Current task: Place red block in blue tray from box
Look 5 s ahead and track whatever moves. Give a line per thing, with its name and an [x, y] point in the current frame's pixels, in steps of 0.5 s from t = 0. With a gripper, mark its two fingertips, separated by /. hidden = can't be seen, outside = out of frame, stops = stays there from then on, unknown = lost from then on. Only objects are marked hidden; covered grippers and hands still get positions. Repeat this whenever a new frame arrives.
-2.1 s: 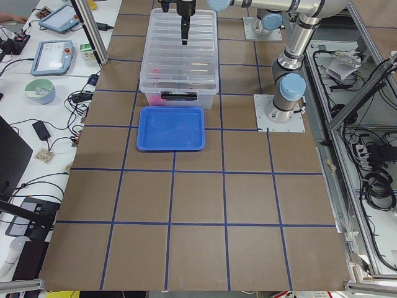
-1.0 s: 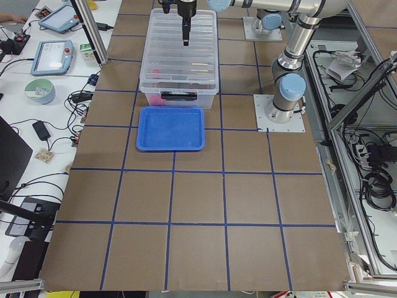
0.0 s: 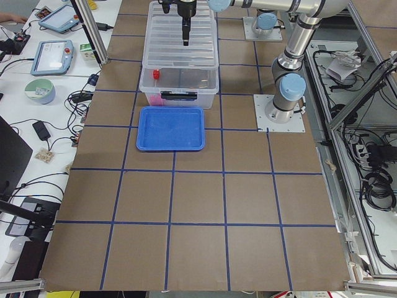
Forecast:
clear plastic box lid: [182, 32] [181, 29] [181, 25] stops
robot's left gripper: [186, 46]/[186, 34] [185, 45]/[186, 33] [185, 45]/[186, 33] [185, 45]/[186, 33] [185, 45]/[186, 33] [185, 47]/[185, 35] [184, 70]/[185, 58] [187, 82]/[186, 70] [187, 90]/[185, 79] [190, 95]/[188, 84] [191, 98]/[190, 88]
robot's right gripper: [180, 6]/outside [180, 1]/outside outside outside outside outside outside outside stops

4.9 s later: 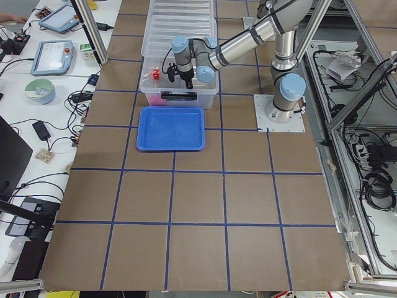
clear plastic box lid: [181, 24] [181, 24] [181, 24] [181, 24] [181, 24] [181, 24] [181, 24] [181, 24] [181, 24] [180, 30] [179, 37]
red block: hidden hidden hidden hidden hidden [174, 84] [175, 98] [177, 114] [178, 129] stops
robot's left gripper: [192, 98]/[190, 87] [191, 99]/[189, 90] [191, 97]/[189, 90] [189, 95]/[188, 91] [183, 82]/[181, 77] [173, 87]/[173, 82] [174, 117]/[175, 111] [177, 130]/[178, 124] [175, 134]/[176, 124] [172, 110]/[173, 95] [175, 91]/[176, 75]
robot's right gripper: outside outside outside outside outside outside outside outside outside [185, 2]/outside [183, 7]/[181, 1]

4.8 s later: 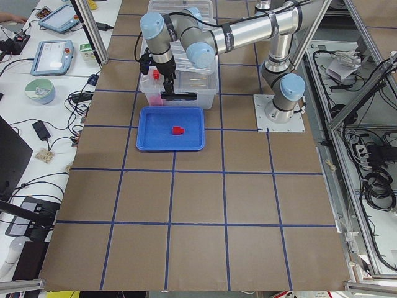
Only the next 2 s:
clear plastic box lid: [179, 34] [179, 40] [179, 45] stops
robot's left gripper: [173, 96]/[174, 80] [176, 83]/[178, 69] [179, 65]/[183, 54] [182, 51]/[186, 40] [181, 43]/[185, 31]
robot's right gripper: [184, 4]/outside [182, 9]/[180, 3] [181, 12]/[179, 5] [176, 5]/outside outside

